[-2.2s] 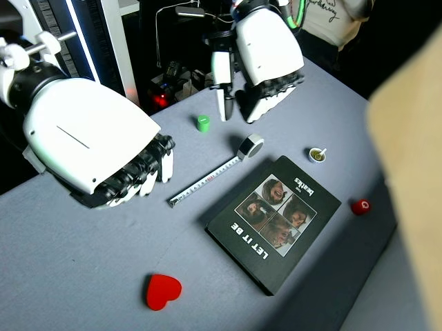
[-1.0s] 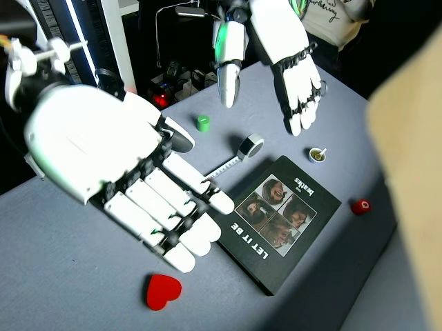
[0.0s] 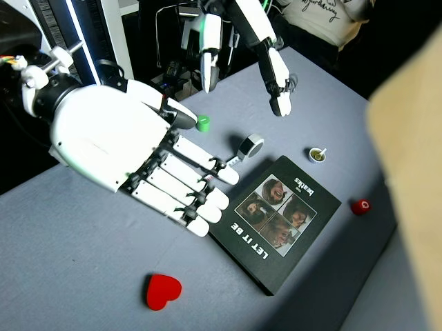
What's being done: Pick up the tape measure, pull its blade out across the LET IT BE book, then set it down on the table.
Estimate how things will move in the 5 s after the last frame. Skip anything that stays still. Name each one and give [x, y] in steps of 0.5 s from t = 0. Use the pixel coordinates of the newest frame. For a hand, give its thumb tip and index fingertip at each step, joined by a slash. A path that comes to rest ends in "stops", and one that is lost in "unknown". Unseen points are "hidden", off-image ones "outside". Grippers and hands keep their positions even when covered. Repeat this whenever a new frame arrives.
left robot hand: [195, 123]/[237, 181] [191, 130]/[232, 186] [190, 132]/[230, 187] [191, 131]/[231, 185] stops
right robot hand: [208, 92]/[280, 115] [207, 102]/[272, 126] [213, 113]/[271, 138] [222, 126]/[276, 150] [224, 126]/[274, 155] [227, 127]/[273, 161] [230, 128]/[273, 162] [233, 128]/[275, 161] [233, 128]/[274, 160] [233, 128]/[273, 160] [231, 126]/[269, 158]

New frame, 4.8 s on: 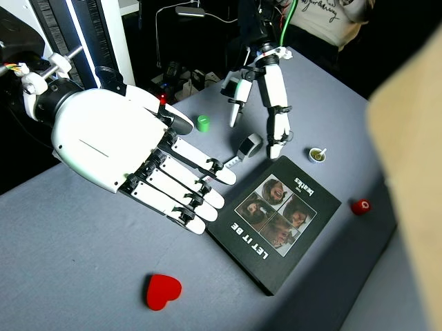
silver tape measure: [250, 147] [250, 147] [247, 146] [249, 146] [249, 146] [249, 146] [247, 142] [258, 138] [287, 136] [302, 139] [307, 142]
left robot hand: [192, 128]/[235, 181] [192, 128]/[235, 181] [193, 128]/[235, 180] [193, 126]/[236, 178] [193, 125]/[237, 176] [193, 123]/[237, 174] [193, 120]/[238, 169] [199, 122]/[244, 165] [224, 141]/[272, 173] [243, 163]/[283, 193] [249, 183]/[279, 202]
right robot hand: [232, 126]/[271, 159] [229, 125]/[266, 157] [227, 127]/[262, 158] [231, 131]/[267, 162] [232, 135]/[267, 165] [236, 136]/[264, 161] [240, 135]/[252, 151] [252, 130]/[263, 149] [280, 126]/[296, 147] [295, 129]/[311, 150] [300, 133]/[316, 152]

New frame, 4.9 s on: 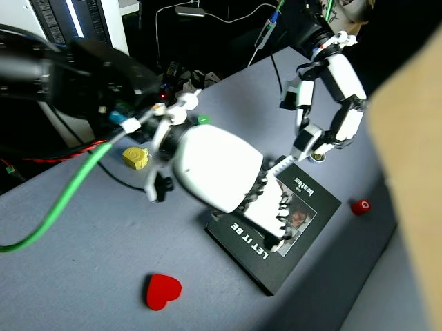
silver tape measure: [307, 142] [310, 142] [313, 142] [315, 142] stops
left robot hand: [249, 183]/[279, 202] [251, 185]/[278, 203] [253, 188]/[276, 205] [254, 190]/[275, 206] [254, 190]/[275, 206] [256, 191]/[277, 205] [259, 194]/[275, 206] [251, 198]/[264, 211] [236, 201]/[249, 217] [222, 211]/[238, 232] [208, 226]/[230, 253]
right robot hand: [299, 133]/[315, 152] [302, 133]/[319, 152] [304, 134]/[322, 152] [306, 134]/[325, 152] stops

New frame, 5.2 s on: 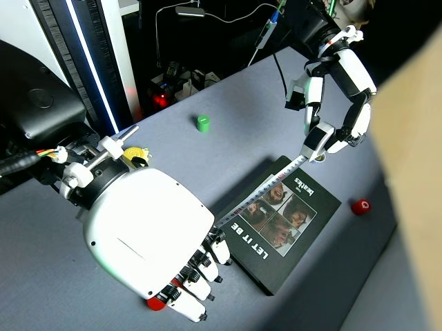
silver tape measure: [317, 141] [317, 141] [317, 141] [318, 141] [319, 141] [324, 141] [333, 146] [345, 149] [350, 147] [348, 147] [338, 147]
left robot hand: [202, 232]/[227, 262] [191, 246]/[217, 276] [184, 254]/[211, 288] [181, 256]/[210, 298] [177, 258]/[209, 308] [204, 203]/[247, 307] [202, 129]/[259, 207] [187, 116]/[253, 178] [178, 118]/[241, 177] [173, 121]/[240, 172] [173, 122]/[240, 172]
right robot hand: [308, 134]/[328, 152] [307, 134]/[327, 152] [307, 134]/[328, 152] [309, 133]/[329, 151] [310, 133]/[331, 151] [314, 133]/[335, 150] [324, 139]/[344, 155] [335, 141]/[355, 158] [339, 141]/[359, 155] [338, 140]/[358, 154] [329, 140]/[347, 154]

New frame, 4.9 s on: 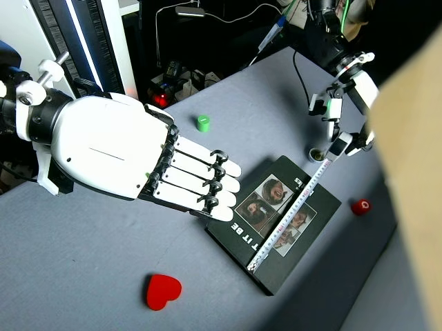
silver tape measure: [338, 147] [337, 148] [336, 149] [334, 149] [328, 141] [306, 117] [285, 116] [279, 124] [278, 128] [277, 132] [276, 134]
left robot hand: [173, 122]/[240, 172] [173, 122]/[240, 173] [174, 123]/[240, 173] [175, 124]/[240, 174] [176, 125]/[240, 175] [176, 127]/[240, 175] [176, 128]/[238, 176] [175, 128]/[237, 177] [175, 128]/[236, 177] [174, 128]/[235, 177] [173, 131]/[227, 176]
right robot hand: [329, 140]/[347, 154] [328, 142]/[346, 156] [327, 142]/[345, 157] [325, 141]/[343, 157] [319, 134]/[338, 150] [298, 109]/[315, 126] [279, 107]/[293, 125] [273, 116]/[288, 133] [273, 120]/[291, 137] [273, 124]/[295, 142] [271, 125]/[296, 141]

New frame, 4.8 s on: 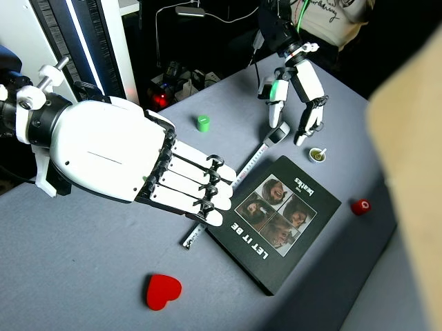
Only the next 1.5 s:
left robot hand: [174, 128]/[235, 177] [172, 134]/[215, 175] [170, 140]/[195, 172] [168, 146]/[175, 170]
right robot hand: [274, 127]/[297, 145] [268, 123]/[294, 136] [263, 120]/[292, 128] [258, 117]/[289, 119]

